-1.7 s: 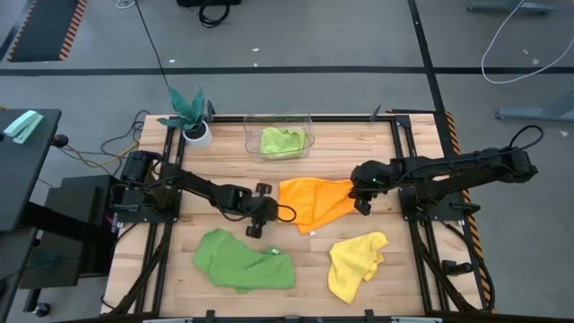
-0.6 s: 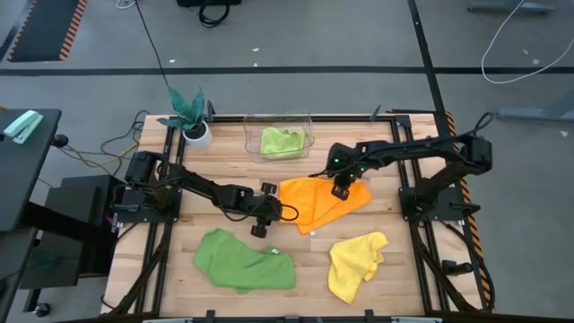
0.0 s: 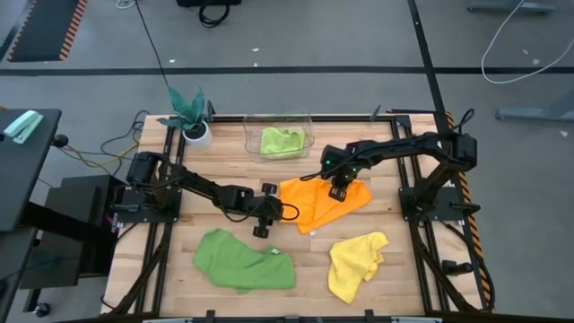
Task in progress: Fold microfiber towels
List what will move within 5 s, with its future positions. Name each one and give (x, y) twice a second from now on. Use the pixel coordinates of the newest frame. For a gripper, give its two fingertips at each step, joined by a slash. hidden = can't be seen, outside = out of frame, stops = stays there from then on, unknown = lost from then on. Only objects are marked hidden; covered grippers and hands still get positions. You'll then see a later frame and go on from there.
robot's left gripper: (280, 210)/(278, 218) (282, 210)/(281, 215) (282, 206)/(282, 207) stops
robot's right gripper: (335, 187)/(335, 185) (338, 187)/(338, 187) (335, 189)/(335, 189) (329, 178)/(329, 178) (329, 182)/(329, 179) (330, 188)/(330, 184) (326, 185)/(327, 181) (324, 186)/(324, 182) (326, 189)/(326, 185) (329, 190)/(328, 185) (330, 183)/(330, 179)

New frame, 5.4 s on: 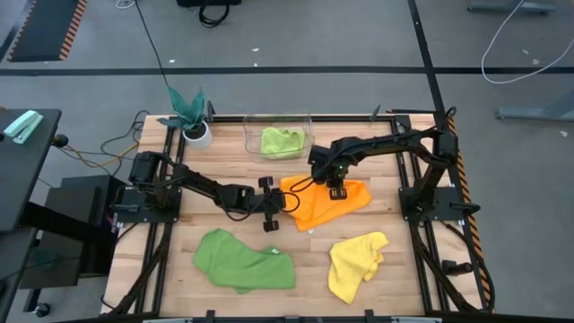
robot's right gripper: (330, 188)/(329, 183) (322, 181)/(321, 176) (323, 185)/(322, 180) (324, 186)/(323, 182) (325, 188)/(325, 184) (326, 190)/(326, 185) (327, 187)/(326, 183) (328, 189)/(327, 182) (327, 186)/(327, 185) (328, 177)/(328, 177) (334, 173)/(334, 173)

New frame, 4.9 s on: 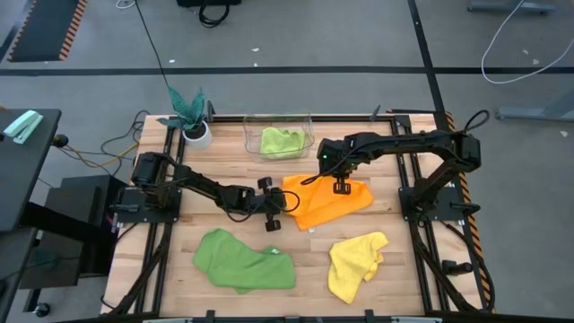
orange microfiber towel: (323, 198) (324, 196) (324, 196) (325, 195) (324, 195) (324, 195) (325, 195) (325, 195) (325, 191) (316, 178) (318, 161)
robot's left gripper: (284, 201)/(285, 204) (279, 204)/(281, 211) (276, 209)/(278, 221) (275, 203)/(279, 214) (271, 197)/(276, 206) (275, 198)/(280, 206) (278, 199)/(283, 205) (281, 201)/(281, 201) (283, 186)/(283, 186) (274, 155)/(274, 156) (275, 132)/(275, 132)
robot's right gripper: (334, 174)/(334, 174) (334, 166)/(334, 166) (333, 163)/(333, 163) (333, 159)/(333, 159) (333, 159)/(333, 159) (333, 159)/(333, 159) (333, 159)/(333, 159) (333, 159)/(333, 159) (337, 157)/(337, 157) (358, 150)/(358, 150) (370, 134)/(370, 134)

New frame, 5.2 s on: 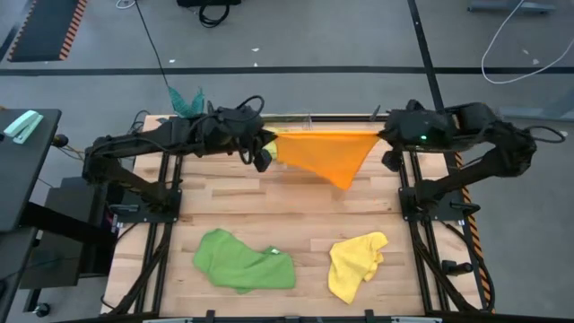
orange microfiber towel: (327, 153) (324, 170) (320, 186) (317, 194) (315, 197) (315, 200) stops
robot's left gripper: (278, 136)/(278, 136) (273, 173)/(274, 173) (267, 160)/(268, 161) (273, 168)/(274, 168) (278, 170)/(278, 170) (279, 185)/(279, 185) (279, 205)/(279, 205) (281, 213)/(281, 213) (280, 223)/(280, 223) (279, 223)/(281, 228) (275, 226)/(279, 235)
robot's right gripper: (378, 134)/(378, 134) (380, 177)/(380, 177) (380, 159)/(380, 159) (375, 166)/(375, 166) (361, 170)/(361, 170) (357, 182)/(357, 182) (358, 199)/(358, 199) (359, 211)/(359, 211) (358, 216)/(358, 216) (358, 223)/(359, 218) (363, 232)/(364, 225)

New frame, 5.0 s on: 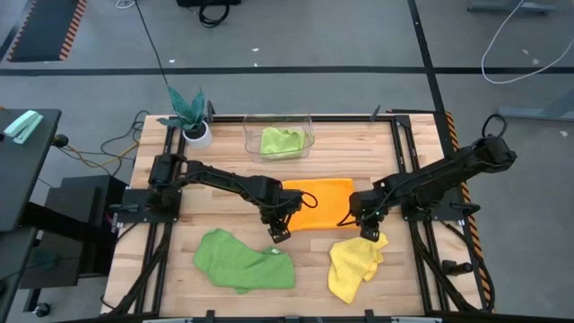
robot's left gripper: (275, 226)/(279, 235) (279, 205)/(283, 212) (273, 191)/(278, 196) (272, 200)/(276, 203) (268, 198)/(273, 198) (267, 194)/(274, 195) (268, 193)/(274, 194) (268, 193)/(274, 194) (268, 193)/(274, 194) (269, 201)/(274, 202) (279, 205)/(281, 206)
robot's right gripper: (363, 232)/(364, 225) (357, 214)/(359, 208) (358, 203)/(361, 199) (359, 209)/(362, 206) (357, 203)/(361, 202) (357, 200)/(361, 200) (355, 200)/(360, 201) (349, 200)/(354, 201) (346, 204)/(350, 204) (343, 197)/(343, 197) (343, 196)/(343, 196)

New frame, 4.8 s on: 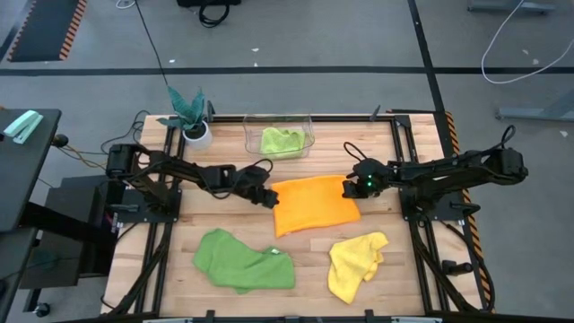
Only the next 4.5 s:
orange microfiber towel: (314, 205) (314, 205) (314, 205) (314, 203) (312, 200) (304, 200) (295, 201) (287, 201) (283, 200) (282, 200)
robot's left gripper: (276, 202)/(279, 203) (283, 208)/(283, 208) (284, 202)/(285, 203) (286, 207)/(287, 207) (288, 199)/(289, 199) (281, 191)/(281, 191) (263, 187)/(264, 188) (248, 192)/(250, 194) (238, 195)/(238, 195) (236, 194)/(237, 194)
robot's right gripper: (343, 196)/(343, 196) (342, 197)/(342, 197) (341, 198)/(341, 198) (334, 193)/(334, 193) (326, 196)/(326, 196) (306, 202)/(306, 202) (300, 197)/(300, 197) (284, 195)/(284, 195) stops

